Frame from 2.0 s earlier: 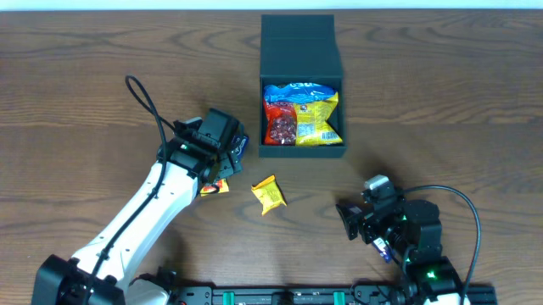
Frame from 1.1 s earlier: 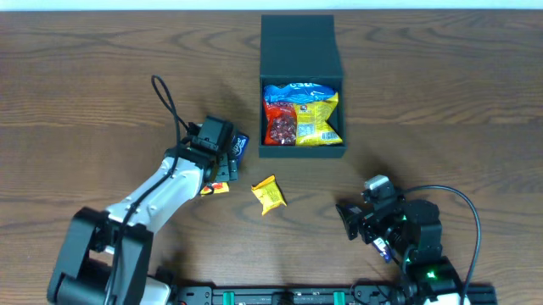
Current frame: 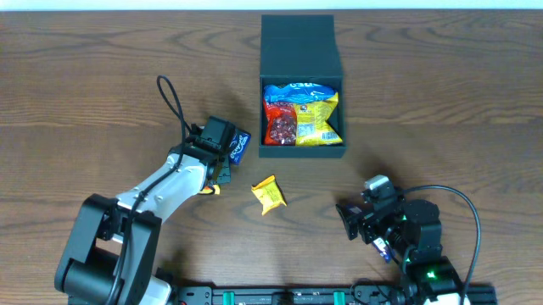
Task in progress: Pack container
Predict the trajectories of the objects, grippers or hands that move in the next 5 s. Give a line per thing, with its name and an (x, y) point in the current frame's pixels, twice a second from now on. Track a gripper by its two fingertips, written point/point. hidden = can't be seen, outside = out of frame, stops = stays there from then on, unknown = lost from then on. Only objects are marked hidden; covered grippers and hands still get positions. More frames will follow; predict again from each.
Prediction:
yellow-orange candy packet: (211, 173) (211, 172) (219, 159) (230, 143) (259, 128) (277, 125) (278, 127) hidden hidden hidden hidden
robot's left gripper: (204, 172)/(212, 171) (205, 171)/(210, 170) (201, 173)/(206, 173) (224, 134)/(229, 134) (256, 113)/(261, 114) (270, 121)/(275, 121) (272, 126)/(278, 126) (266, 116)/(273, 115) (258, 129)/(281, 129) (264, 128)/(273, 128) (260, 124)/(269, 124)

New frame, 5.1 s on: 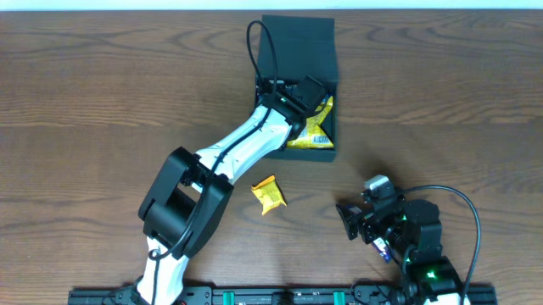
robot's left gripper: (260, 125)/(269, 125) (257, 119)/(274, 120) (242, 105)/(277, 110) (193, 114)/(239, 127) (163, 146)/(208, 159) (164, 168)/(205, 179) (168, 177)/(208, 188) (160, 179)/(201, 188) stops
robot's right gripper: (338, 206)/(372, 187) (338, 206)/(372, 187) (338, 206)/(372, 187) (338, 206)/(372, 187) (338, 206)/(372, 187) (338, 206)/(372, 187) (338, 206)/(372, 187) (338, 206)/(372, 187) (340, 203)/(375, 184) (341, 175)/(380, 153) (332, 166)/(367, 142)

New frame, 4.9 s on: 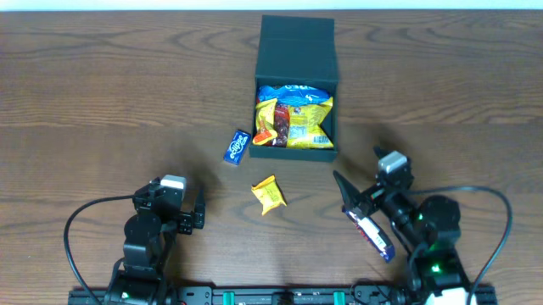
robot's right gripper: (336, 171)/(372, 148) (295, 183)/(320, 157) (270, 155)/(306, 153) (256, 144)/(292, 162) (301, 190)/(349, 179) (327, 212)/(361, 179) (335, 225)/(361, 189) (341, 229)/(372, 199) (338, 230)/(371, 202) (341, 238)/(370, 207) (349, 239)/(374, 207)

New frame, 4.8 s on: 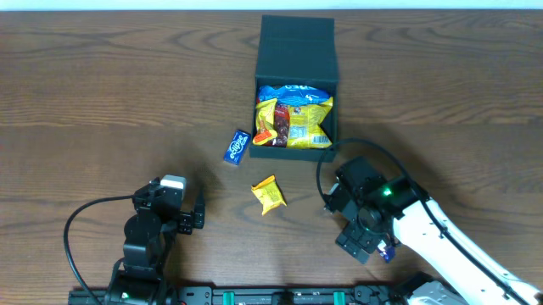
purple chocolate bar: (368, 232) (368, 232) (368, 232) (368, 232) (368, 232) (368, 232) (368, 233) (367, 232) (364, 230) (355, 224) (332, 198)
robot's right gripper: (350, 247)/(374, 214) (350, 240)/(375, 209) (349, 242)/(373, 212) (354, 241)/(374, 219) (359, 241)/(374, 224) (362, 241)/(375, 228) (364, 239)/(373, 230) (365, 236)/(370, 231) (363, 233)/(366, 229) (355, 228)/(358, 224) (329, 200)/(331, 197)

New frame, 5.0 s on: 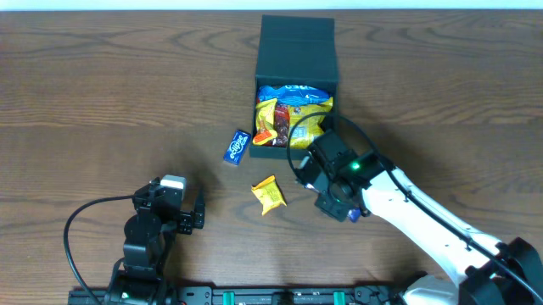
purple chocolate bar: (332, 198) (315, 165) (314, 132) (313, 109) (308, 101) (304, 95) (303, 98) stops
robot's right gripper: (329, 200)/(331, 197) (305, 159)/(309, 153) (310, 128)/(312, 125) (307, 107)/(308, 106) (307, 101)/(310, 97) (306, 101)/(307, 97) (301, 103)/(302, 98) (309, 108)/(310, 102) (310, 104)/(311, 99) (300, 92)/(300, 92) (301, 78)/(301, 78)

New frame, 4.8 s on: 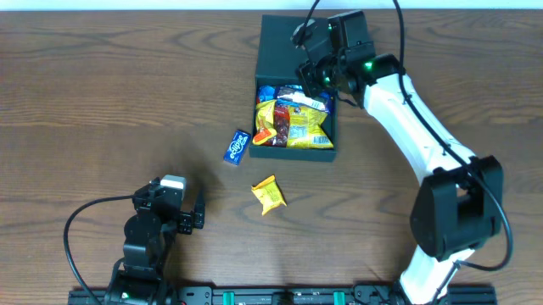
robot's right gripper: (298, 71)/(298, 71) (300, 77)/(300, 77) (289, 94)/(289, 94) (304, 100)/(304, 100) (323, 100)/(323, 100) (323, 103)/(323, 103) (290, 114)/(299, 114) (228, 132)/(270, 143) (246, 165)/(285, 178) (260, 188)/(300, 168) (260, 207)/(288, 178)

